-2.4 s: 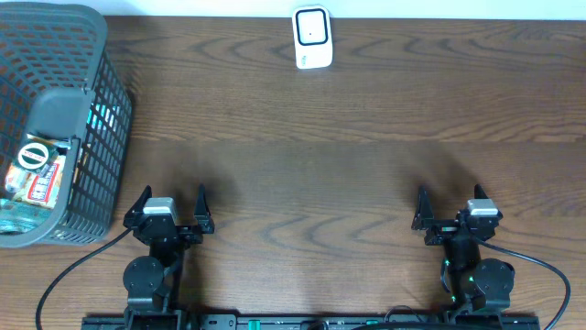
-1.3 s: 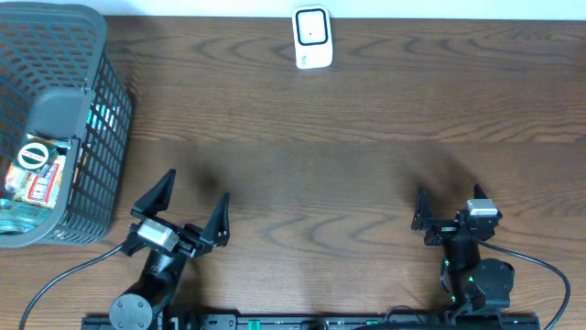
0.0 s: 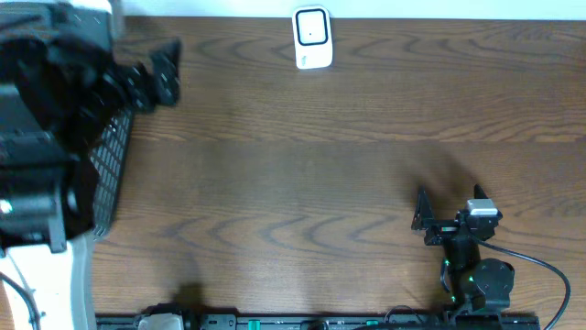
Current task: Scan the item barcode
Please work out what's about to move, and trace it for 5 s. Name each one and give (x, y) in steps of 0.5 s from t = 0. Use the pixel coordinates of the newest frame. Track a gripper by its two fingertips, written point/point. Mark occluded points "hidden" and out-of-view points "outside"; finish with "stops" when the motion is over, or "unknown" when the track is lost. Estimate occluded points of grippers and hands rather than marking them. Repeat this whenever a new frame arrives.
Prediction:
robot's left gripper: (108, 35)/(174, 45) outside/(30, 39) outside outside outside outside outside/(34, 135) (40, 179)/(84, 170) (25, 184)/(75, 184) (54, 187)/(64, 186) (27, 148)/(29, 147)

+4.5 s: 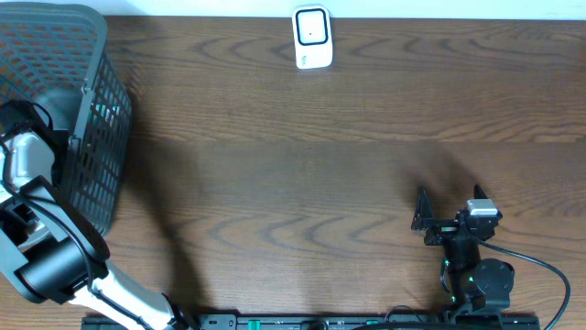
white and yellow snack bag: hidden hidden (15, 60) (82, 15) (231, 46) (305, 94) (322, 110) (328, 112) stops
robot's left gripper: (54, 187)/(64, 186) (27, 148)/(29, 147) outside outside (253, 50)/(255, 48) (311, 92)/(313, 91) (300, 94)/(338, 87) (204, 50)/(257, 43) (51, 27)/(118, 10) outside/(27, 43) outside

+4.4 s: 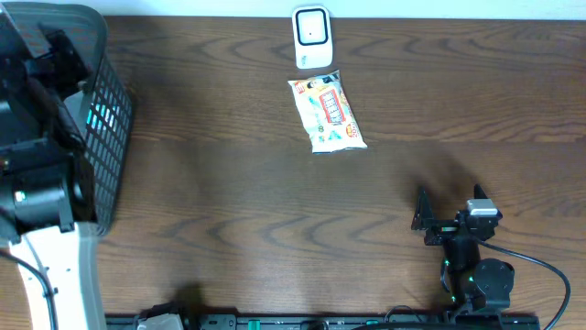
robot's left gripper: outside/(39, 35) outside outside outside/(8, 129) outside/(8, 140) outside/(19, 143) (0, 167)/(51, 151) (42, 201)/(86, 182) (54, 211)/(95, 190) (67, 208)/(86, 198) (54, 174)/(58, 172)

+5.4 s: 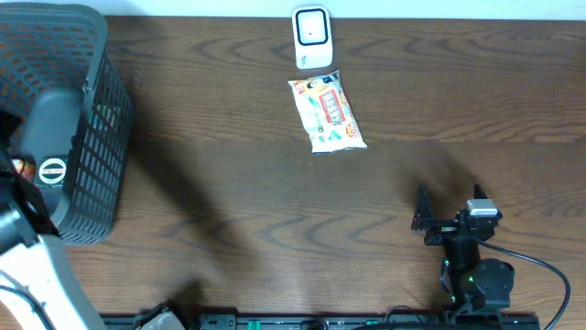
teal packet: hidden (57, 35) (125, 48) (192, 86) (215, 118) (232, 138) (244, 142) (255, 143) (256, 148) (259, 151) (265, 152)
robot's left gripper: outside (31, 45)/(36, 42) (143, 34)/(149, 34) (193, 81)/(198, 81) (219, 118)/(223, 119) (235, 132)/(239, 133) (248, 131)/(252, 131) (258, 132)/(262, 132) (259, 140)/(263, 140) (262, 141)/(268, 141) (252, 138)/(280, 137)

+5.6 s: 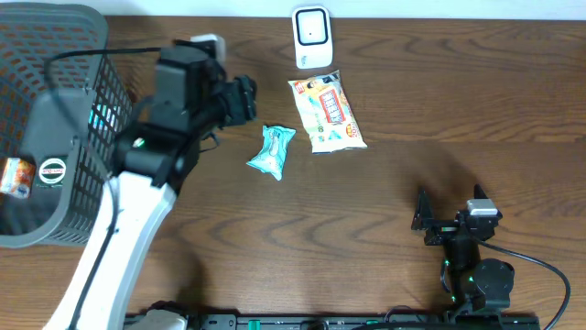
robot's left gripper: (217, 86)/(251, 83) (142, 47)/(188, 40) (41, 53)/(102, 28) outside/(32, 68) outside/(25, 116) outside/(32, 135) (5, 162)/(50, 136) (11, 158)/(58, 136) outside/(41, 148) outside/(41, 156) (1, 183)/(42, 157)

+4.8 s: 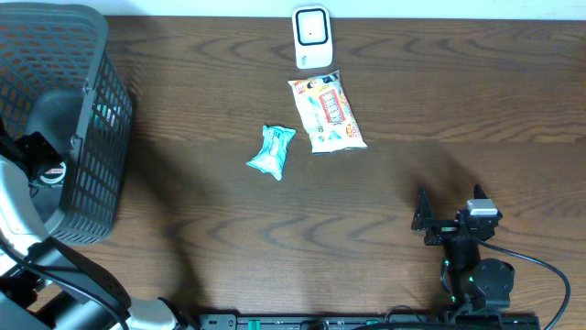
robot's left gripper: (2, 183)/(44, 158) outside/(32, 165) outside/(40, 172) (0, 197)/(40, 171) outside/(40, 171) outside/(38, 169) outside/(25, 161) outside/(31, 165) outside/(36, 175) (8, 187)/(37, 177) (23, 183)/(25, 182)

